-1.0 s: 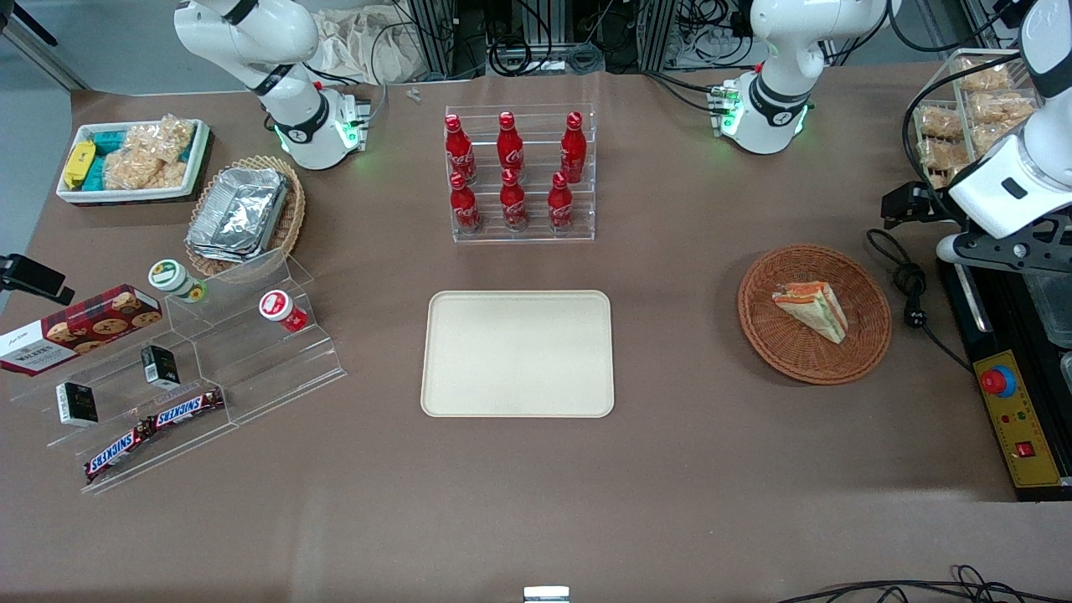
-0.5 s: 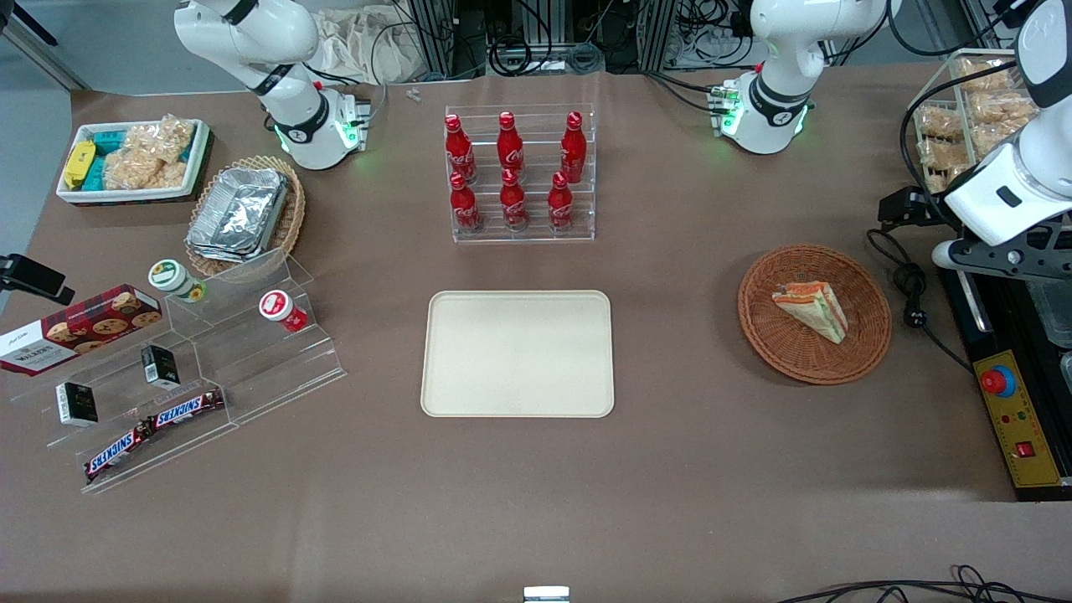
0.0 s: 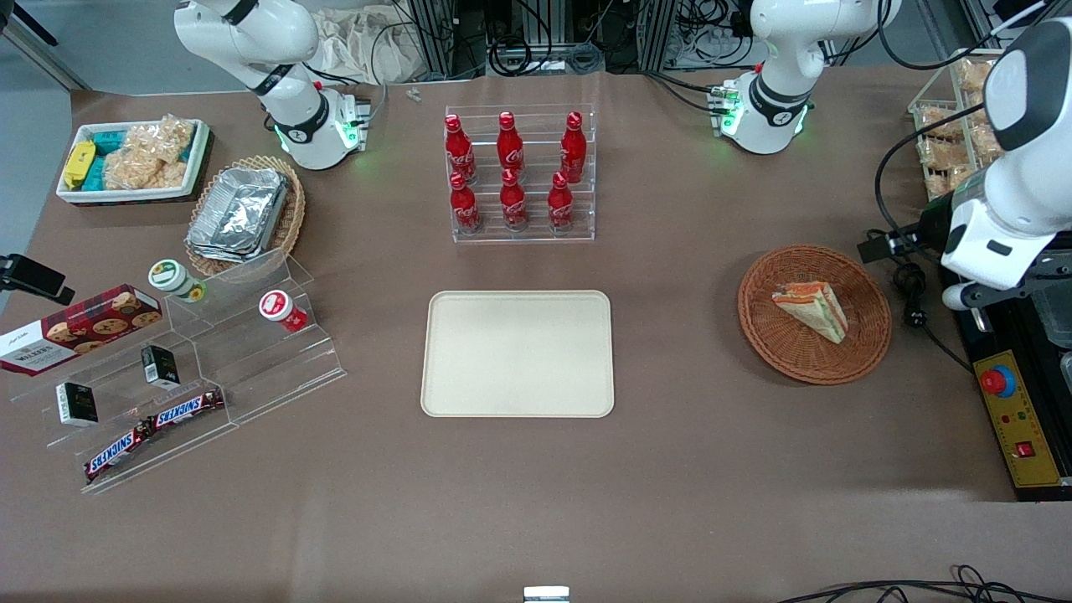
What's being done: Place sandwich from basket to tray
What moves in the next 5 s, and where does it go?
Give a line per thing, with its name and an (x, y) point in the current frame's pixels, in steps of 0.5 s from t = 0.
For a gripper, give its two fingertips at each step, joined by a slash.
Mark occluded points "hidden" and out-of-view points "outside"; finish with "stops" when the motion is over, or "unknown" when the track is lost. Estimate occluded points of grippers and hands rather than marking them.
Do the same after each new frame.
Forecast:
wrapped triangular sandwich: (814, 308) (814, 308) (814, 308) (814, 308) (814, 308) (814, 308) (840, 301) (870, 293) (799, 301) (712, 312) (629, 324)
gripper: (866, 265)/(925, 247) (841, 313)/(870, 275) (825, 325)/(839, 282) (834, 326)/(844, 282) (821, 321)/(831, 280) (816, 317)/(823, 287) (822, 317)/(825, 305) (876, 298)/(881, 289) (848, 278)/(858, 271) (730, 266)/(742, 265) (621, 302)/(632, 302)

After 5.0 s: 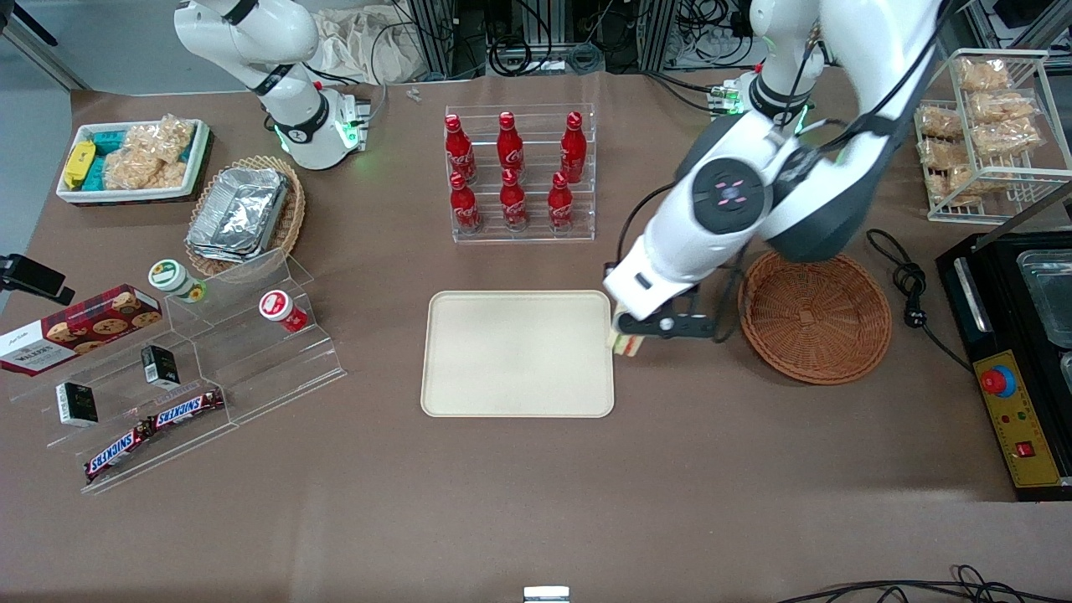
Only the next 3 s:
wrapped triangular sandwich: (632, 322) (591, 354) (573, 363) stops
gripper: (627, 298)/(638, 299) (580, 341)/(590, 340) (568, 352)/(576, 351) (556, 361)/(588, 356) (607, 373)/(659, 358) (696, 327)/(757, 318) (828, 291)/(892, 296)

